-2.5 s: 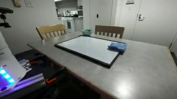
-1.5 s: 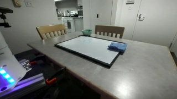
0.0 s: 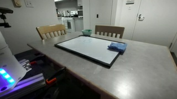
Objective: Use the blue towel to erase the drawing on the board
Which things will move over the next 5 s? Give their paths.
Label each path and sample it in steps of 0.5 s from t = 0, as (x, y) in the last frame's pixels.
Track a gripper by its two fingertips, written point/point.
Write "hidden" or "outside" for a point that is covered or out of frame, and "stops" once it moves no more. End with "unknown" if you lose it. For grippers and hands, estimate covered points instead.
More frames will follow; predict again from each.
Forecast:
gripper: outside (105, 6)/(90, 6) (112, 16)/(99, 15) (119, 22)/(107, 20) (123, 27)/(111, 25) (123, 27)/(111, 25) (123, 31)/(110, 30) (123, 37)/(112, 36) (125, 44)/(114, 41) (122, 46)/(112, 43) (122, 48)/(112, 46)

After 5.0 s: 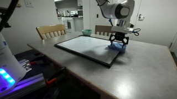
blue towel: (117, 47) (117, 46) (116, 46) (113, 46) (109, 45) (106, 43) (103, 42) (100, 42) (94, 41) (88, 40) (82, 39)
black-framed whiteboard: (92, 48) (92, 48) (92, 48) (92, 48) (91, 47) (89, 47) (88, 46) (87, 46) stops
gripper: (122, 48)/(112, 46) (121, 48)/(114, 47) (118, 47)/(116, 47) (114, 47)/(113, 47) (112, 47)/(110, 46) (108, 45)/(107, 45) (102, 43)/(101, 43) (100, 43)/(99, 42) (95, 42)/(93, 42) (88, 41)/(87, 40) (81, 40)/(80, 40)

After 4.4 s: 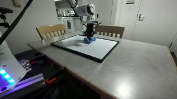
blue towel: (90, 40) (84, 39) (77, 38) (83, 39) (90, 40) (88, 40) (83, 40) (80, 39) (83, 40) (88, 40) (85, 40)
gripper: (90, 41)/(89, 41) (82, 40)/(81, 40) (77, 39)/(76, 39) (79, 40)/(77, 40) (90, 41)/(89, 41) (90, 42)/(89, 41) (83, 41)/(82, 41) (79, 40)/(77, 40) (83, 41)/(82, 41) (89, 41)/(88, 41) (85, 41)/(84, 41)

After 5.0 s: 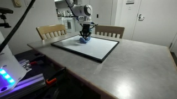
blue towel: (85, 40) (80, 39) (80, 38) (84, 37) (90, 38) (97, 39) (94, 38) (90, 37) (94, 38) (101, 39) (109, 42)
black-framed whiteboard: (86, 46) (86, 46) (86, 46) (88, 46) (91, 47) (94, 47) stops
gripper: (85, 41)/(84, 41) (81, 40)/(79, 40) (80, 39)/(79, 39) (82, 38)/(81, 38) (93, 39)/(92, 39) (98, 40)/(97, 40) (94, 39)/(93, 39) (91, 38)/(90, 38) (93, 38)/(92, 38) (102, 40)/(101, 40) (109, 42)/(108, 42)

